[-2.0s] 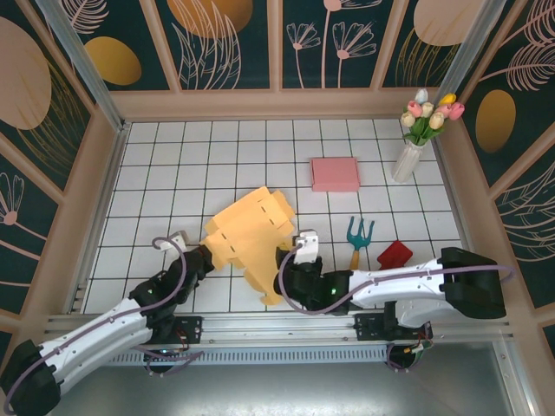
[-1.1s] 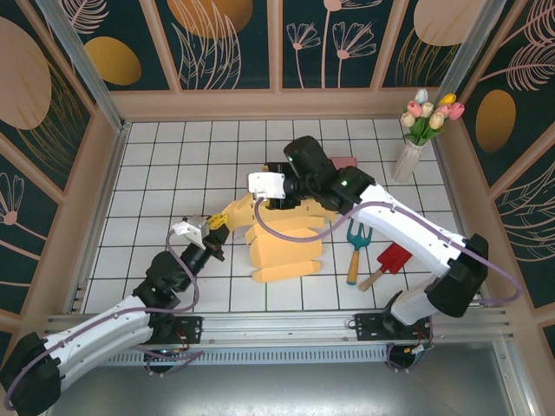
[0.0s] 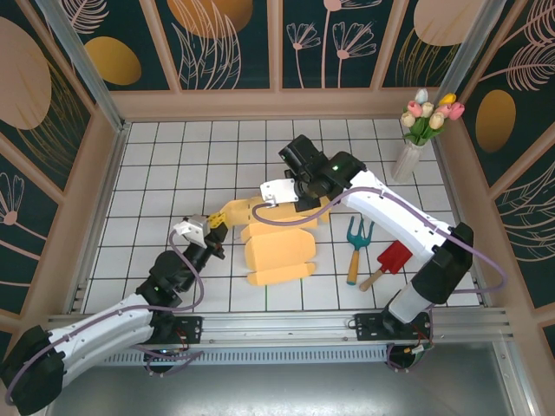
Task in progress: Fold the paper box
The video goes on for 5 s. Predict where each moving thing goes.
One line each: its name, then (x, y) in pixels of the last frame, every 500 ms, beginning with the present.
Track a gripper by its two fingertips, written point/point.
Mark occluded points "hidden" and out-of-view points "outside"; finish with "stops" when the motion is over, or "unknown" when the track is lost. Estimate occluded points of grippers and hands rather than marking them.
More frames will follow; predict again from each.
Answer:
yellow paper box: (277, 235) (300, 226) (309, 238) (309, 243) (308, 246) (310, 246) (311, 246) (310, 243) (310, 232) stops
robot's left gripper: (224, 214)/(224, 214) (217, 202)/(225, 203) (275, 216)/(279, 217) (276, 203)/(277, 203) (266, 199)/(267, 199) (280, 195)/(281, 195) (283, 195)/(284, 195) (277, 207)/(279, 207) (271, 219)/(273, 219) (264, 212)/(266, 212) (281, 216)/(283, 216)
robot's right gripper: (294, 193)/(294, 192) (317, 190)/(317, 189) (329, 203)/(329, 203) (327, 207)/(327, 206) (325, 208)/(325, 208) (324, 207)/(324, 206) (326, 208)/(326, 207) (325, 199)/(325, 198) (329, 194)/(329, 193) stops

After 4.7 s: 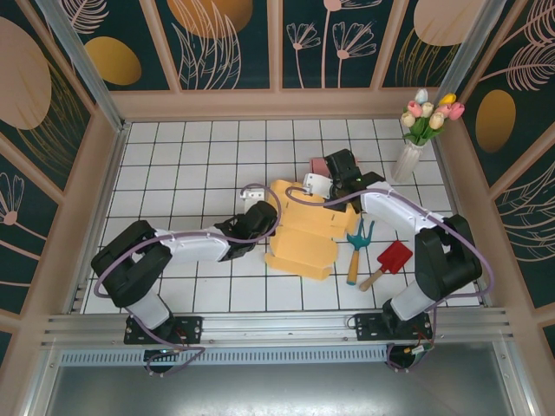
yellow paper box: (309, 229) (309, 232) (304, 237) (296, 232) stops
robot's left gripper: (264, 213)/(265, 213) (286, 216)/(287, 216) (247, 221)/(250, 221) (223, 228)/(229, 229) (225, 230)/(231, 231) (234, 232)/(241, 233) (240, 229)/(248, 232) (255, 228)/(261, 231) (267, 229)/(271, 231) (271, 227)/(275, 229) (234, 225)/(243, 227)
robot's right gripper: (330, 193)/(330, 192) (326, 196)/(326, 195) (316, 197)/(316, 197) (303, 197)/(303, 196) (296, 203)/(296, 203) (297, 203)/(297, 203) (299, 203)/(299, 203) stops

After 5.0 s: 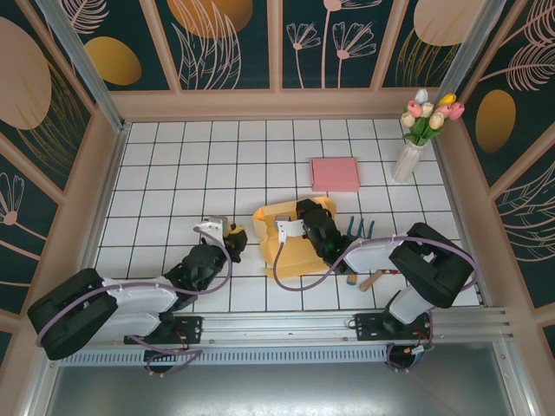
robot's left gripper: (235, 225)/(244, 227) (244, 232)/(254, 235) (256, 226)/(264, 230) (264, 221)/(270, 224) (266, 215)/(272, 217) (262, 210)/(262, 210) (260, 211)/(261, 210) (247, 214)/(259, 215) (255, 204)/(259, 204) (256, 202)/(259, 202) (250, 212)/(260, 212)

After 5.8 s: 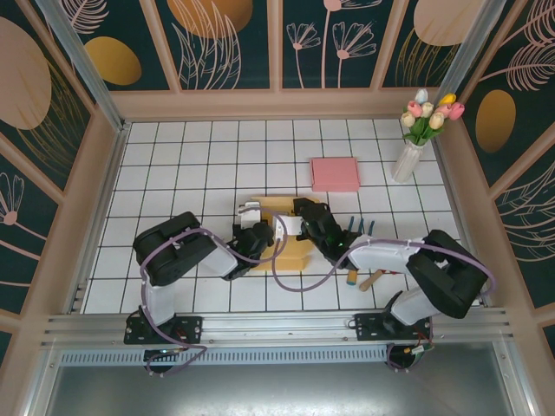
yellow paper box: (284, 232) (279, 236) stops
robot's left gripper: (252, 212)/(253, 212) (244, 217)/(246, 217) (249, 224)/(251, 224) stops
robot's right gripper: (294, 211)/(295, 202) (293, 203)/(316, 176) (314, 190)/(343, 189) (282, 211)/(308, 212) (283, 206)/(308, 208) (284, 205)/(311, 207) (273, 208)/(298, 209) (263, 212)/(287, 212) (286, 216)/(313, 218) (291, 222)/(318, 223) (281, 222)/(305, 222)

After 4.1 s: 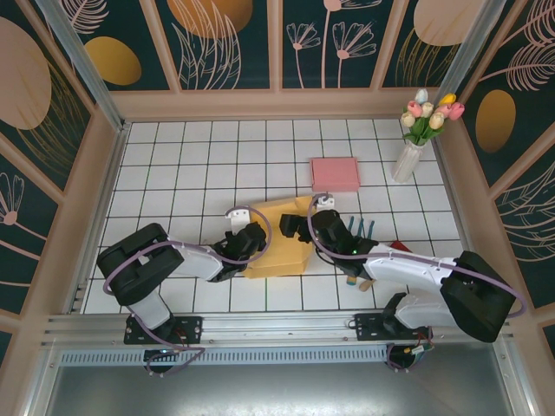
yellow paper box: (277, 237) (277, 237) (276, 238) (274, 240) (272, 240) (262, 244) (253, 251) stops
robot's left gripper: (251, 223)/(252, 223) (250, 224)/(251, 224) (250, 224)/(251, 224) (250, 224)/(252, 224) (245, 225)/(246, 225) (235, 226)/(237, 226) (231, 227)/(233, 227) stops
robot's right gripper: (286, 216)/(313, 217) (292, 222)/(318, 223) (281, 222)/(305, 222) (276, 227)/(300, 226) (285, 223)/(311, 216) (295, 217)/(315, 198) (310, 217)/(324, 194) (303, 229)/(309, 207) (295, 236)/(298, 215) (287, 243)/(289, 224) (297, 233)/(302, 208)

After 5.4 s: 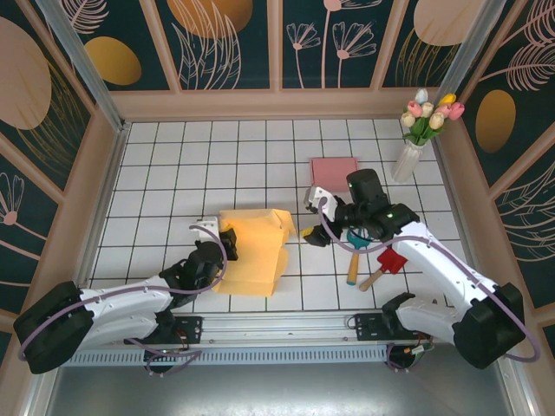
robot's right gripper: (301, 232)/(307, 209) (289, 240)/(293, 217) (278, 245)/(280, 226) (279, 253)/(281, 227) (300, 237)/(304, 212) (297, 235)/(301, 218) (291, 237)/(293, 221) (284, 239)/(285, 229) (268, 244)/(271, 230) (264, 232)/(272, 220) (273, 228)/(278, 222)

